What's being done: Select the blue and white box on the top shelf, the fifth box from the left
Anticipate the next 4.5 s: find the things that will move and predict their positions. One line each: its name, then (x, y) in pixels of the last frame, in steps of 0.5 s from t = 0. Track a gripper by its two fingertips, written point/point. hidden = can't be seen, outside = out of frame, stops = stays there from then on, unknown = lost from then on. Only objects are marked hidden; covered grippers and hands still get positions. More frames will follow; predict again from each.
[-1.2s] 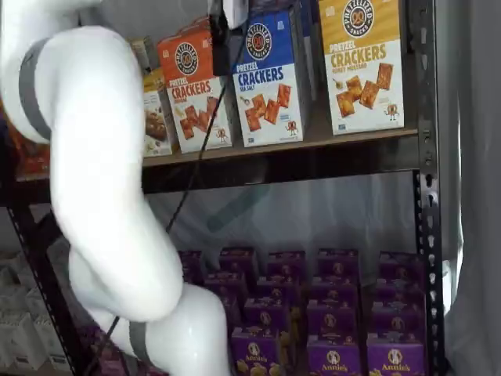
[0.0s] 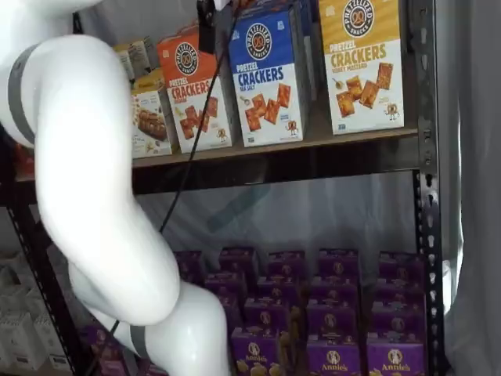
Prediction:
black robot gripper: (206, 52)/(211, 51) (224, 42)/(228, 41) (240, 35)/(244, 35) (247, 43)/(250, 42) (250, 49)/(254, 48) (250, 56)/(253, 54) stops

